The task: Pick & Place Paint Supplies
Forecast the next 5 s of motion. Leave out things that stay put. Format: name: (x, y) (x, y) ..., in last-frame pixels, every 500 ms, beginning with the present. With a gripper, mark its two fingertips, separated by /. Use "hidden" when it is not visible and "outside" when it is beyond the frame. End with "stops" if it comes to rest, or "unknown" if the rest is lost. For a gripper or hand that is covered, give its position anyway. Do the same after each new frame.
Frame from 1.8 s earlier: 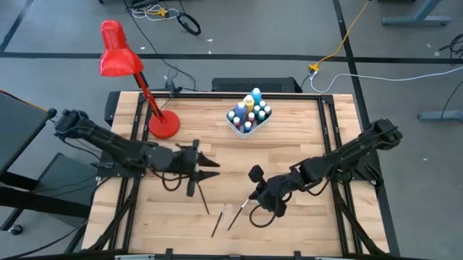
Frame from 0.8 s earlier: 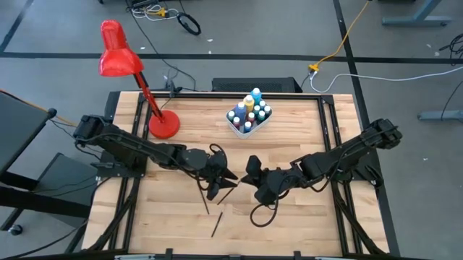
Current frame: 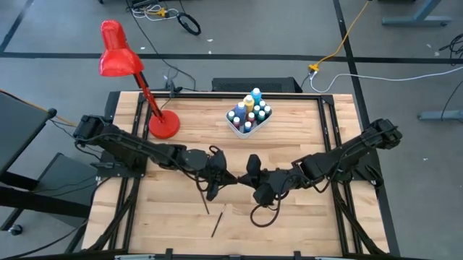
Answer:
dark-handled paintbrush: (226, 184) (224, 172) (201, 156) (187, 153) (182, 153) stops
robot's left gripper: (237, 181)/(237, 182) (236, 172)/(236, 173) (213, 154)/(213, 156) (194, 147)/(195, 149) (188, 143)/(189, 144) (187, 148)/(189, 149) (188, 148)/(190, 150) (196, 149)/(197, 152) (198, 152)/(199, 155) stops
robot's right gripper: (239, 181)/(238, 180) (240, 182)/(239, 178) (249, 180)/(248, 175) (250, 183)/(249, 178) (256, 179)/(256, 174) (257, 178)/(256, 173) (257, 179)/(256, 174) (253, 187)/(252, 181) (235, 203)/(231, 192) (224, 211)/(220, 203) (225, 211)/(222, 205)

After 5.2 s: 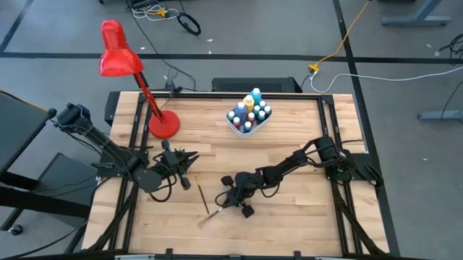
fine-tipped paintbrush: (214, 214) (220, 226) (225, 206) (229, 205) (234, 204) (234, 201) (229, 194) (228, 191) (227, 188) (226, 185) (213, 165)
robot's left gripper: (198, 152)/(199, 155) (199, 155)/(200, 158) (204, 158)/(205, 161) (219, 164)/(219, 167) (231, 167)/(230, 172) (239, 181)/(238, 187) (238, 189)/(236, 196) (238, 189)/(237, 193) (238, 188)/(238, 189) (237, 187)/(237, 188) (226, 166)/(226, 167)
robot's right gripper: (225, 209)/(224, 208) (230, 215)/(230, 215) (236, 199)/(236, 199) (242, 196)/(242, 196) (246, 197)/(246, 197) (246, 193)/(246, 193) (245, 188)/(245, 188) (242, 181)/(242, 181) (241, 185)/(241, 185) (243, 182)/(243, 182) (245, 184)/(245, 183)

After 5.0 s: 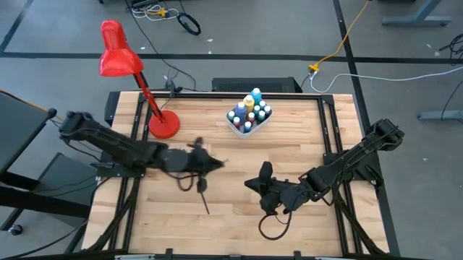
fine-tipped paintbrush: (213, 165) (179, 152) (179, 154) (179, 156) stops
gold-tipped paintbrush: (203, 196) (203, 196) (203, 196) (203, 196) (203, 196) (203, 196) (203, 196) (203, 196) (203, 196) (207, 194) (219, 187)
robot's left gripper: (226, 166)/(226, 167) (188, 146)/(189, 147) (183, 147)/(184, 148) stops
robot's right gripper: (245, 184)/(245, 183) (246, 184)/(246, 183) (246, 185)/(245, 184) (246, 188)/(245, 186) (245, 193)/(244, 192) (233, 187)/(232, 185) (214, 187)/(213, 180) (201, 191)/(202, 183) (198, 191)/(200, 184) (205, 191)/(206, 183) (220, 194)/(221, 187)

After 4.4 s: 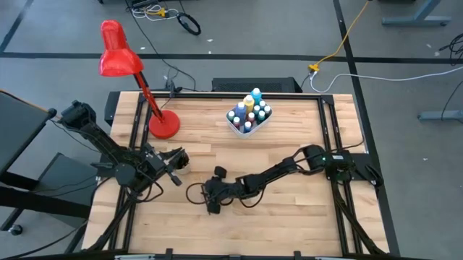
gold-tipped paintbrush: (204, 196) (217, 189) (229, 181) hidden hidden hidden hidden hidden hidden hidden hidden
robot's left gripper: (182, 148)/(184, 150) (182, 149)/(184, 150) (183, 149)/(184, 151) (184, 150)/(185, 152) (184, 150)/(185, 152) (184, 151)/(186, 153) (190, 161)/(191, 164) (197, 166)/(198, 170) (212, 164)/(212, 175) (232, 167)/(232, 179) (234, 168)/(234, 176)
robot's right gripper: (203, 193)/(204, 186) (219, 193)/(220, 185) (226, 192)/(225, 184) (220, 194)/(219, 187) (222, 193)/(221, 188) (221, 190)/(221, 190) (223, 185)/(223, 185) (236, 184)/(236, 184) (228, 175)/(228, 175) (222, 170)/(222, 170) (222, 170)/(222, 170)

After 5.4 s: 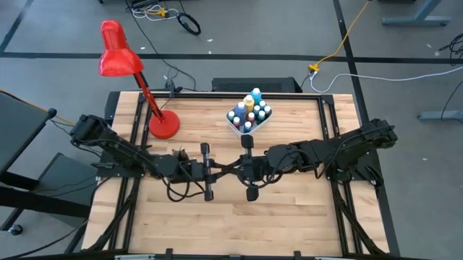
gold-tipped paintbrush: (233, 170) (219, 162) (193, 155) (177, 150) (172, 151) (174, 153) (176, 156) stops
robot's left gripper: (234, 168)/(234, 170) (227, 162)/(227, 163) (197, 153)/(197, 154) (179, 147)/(179, 148) (172, 149)/(172, 150) (176, 152)/(177, 155) (183, 149)/(183, 150) (179, 152)/(179, 152) (175, 155)/(175, 156) (178, 151)/(178, 151) (183, 148)/(183, 148)
robot's right gripper: (222, 170)/(222, 169) (232, 174)/(233, 165) (235, 177)/(235, 169) (235, 177)/(236, 169) (233, 177)/(234, 169) (233, 177)/(234, 169) (236, 175)/(236, 167) (257, 164)/(257, 163) (268, 163)/(268, 163) (284, 152)/(284, 152) (289, 153)/(289, 153)

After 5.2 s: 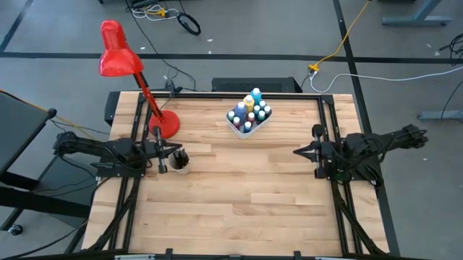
robot's right gripper: (292, 152)/(292, 152) (297, 164)/(297, 163) (293, 169)/(293, 168) (291, 171)/(291, 170) stops

